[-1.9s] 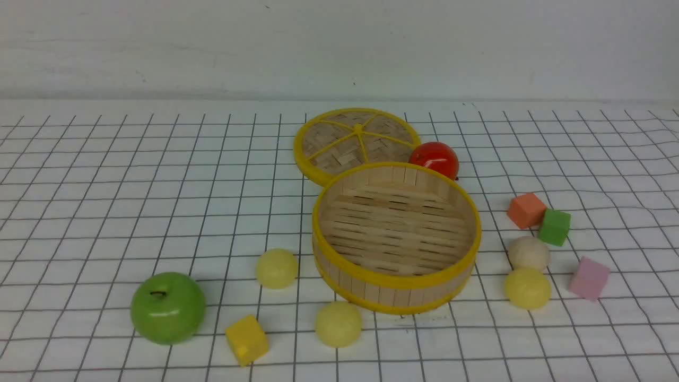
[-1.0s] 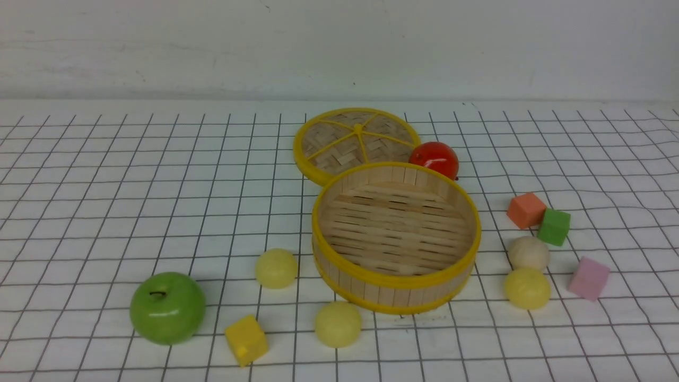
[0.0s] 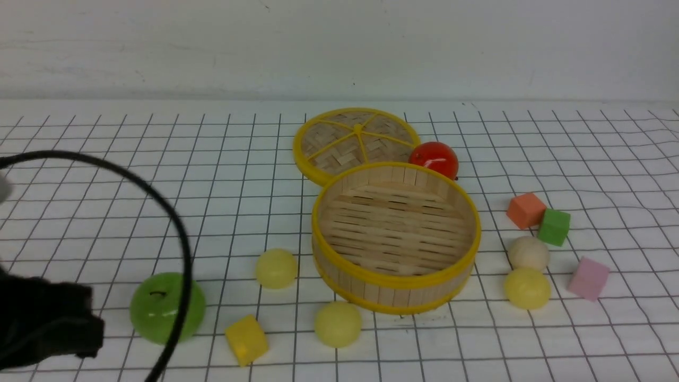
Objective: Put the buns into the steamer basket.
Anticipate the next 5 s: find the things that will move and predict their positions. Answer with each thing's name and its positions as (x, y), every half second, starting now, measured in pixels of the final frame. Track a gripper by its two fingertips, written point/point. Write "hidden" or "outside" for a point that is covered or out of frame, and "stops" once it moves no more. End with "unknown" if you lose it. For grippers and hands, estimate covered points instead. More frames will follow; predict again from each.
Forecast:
yellow bun: (338, 324) (338, 324) (338, 324) (338, 324) (326, 328) (377, 256) (387, 249) stops
robot's left gripper: (88, 337)/(88, 337) (317, 354)/(317, 354) (321, 299)/(352, 310) (330, 305)/(359, 316) (336, 317)/(337, 318) (392, 219)/(393, 219) (373, 217)/(406, 232) (252, 254)/(265, 257) (271, 255)/(293, 261) (269, 259)/(291, 266) (271, 248)/(292, 256)

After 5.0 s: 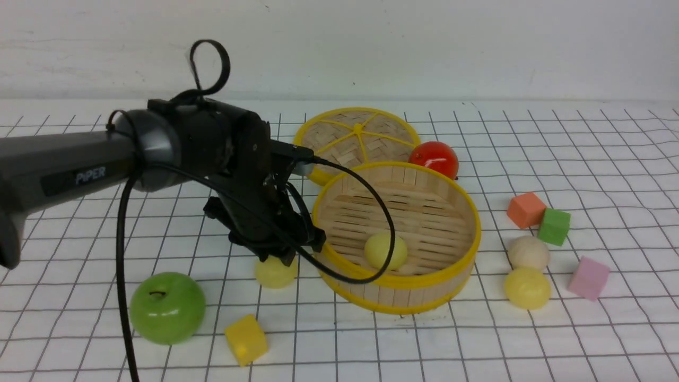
yellow bun: (277, 268) (274, 267) (289, 250) (345, 219) (354, 213) stops
yellow bun: (527, 288) (527, 288) (527, 288) (527, 288) (527, 288) (527, 288) (527, 288) (527, 288) (528, 288) (529, 288) (508, 256)
robot's left gripper: (271, 252)/(292, 259) (278, 262)/(284, 264) (292, 215)/(292, 215) (355, 198)/(360, 200) (349, 144)/(379, 152) (235, 198)/(235, 198) (150, 323)/(150, 323) (155, 321)/(155, 321) (155, 321)/(155, 321) (157, 328)/(157, 328) (157, 329)/(157, 329)
robot's right gripper: outside outside outside outside outside outside outside (598, 290)/(602, 290) (515, 290)/(545, 288) (509, 278)/(537, 275) (533, 276)/(535, 276)

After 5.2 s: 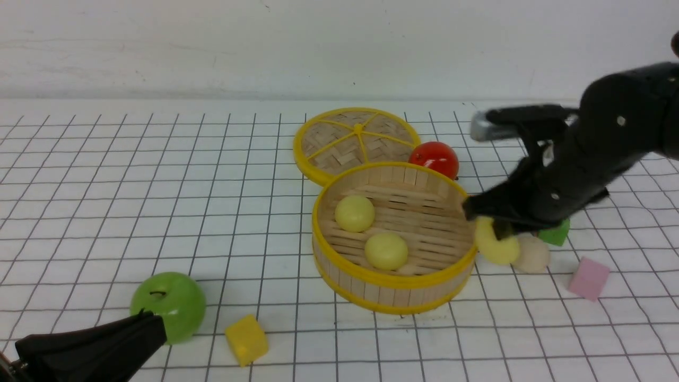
yellow bun: (498, 241) (429, 232) stops
white bun: (528, 255) (528, 255) (528, 255) (528, 255) (529, 255) (513, 239) (437, 178) (405, 194) stops
robot's right gripper: (493, 227)/(496, 226) (423, 225)/(435, 221) (460, 188)/(504, 175) (523, 233)/(550, 233) (511, 244)/(536, 244) (529, 237)/(531, 237) (422, 163)/(425, 163) (394, 181)/(422, 176) (532, 200)/(545, 198) outside outside

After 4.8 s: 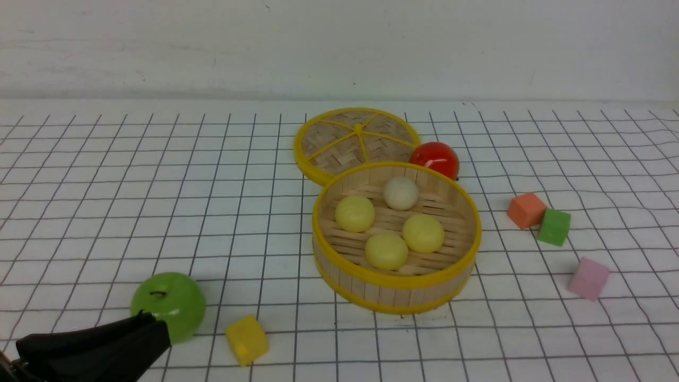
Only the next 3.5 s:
robot's left gripper: (155, 329)/(163, 336) (154, 329)/(164, 336) (154, 329)/(164, 337) (152, 320)/(162, 327) outside outside stops

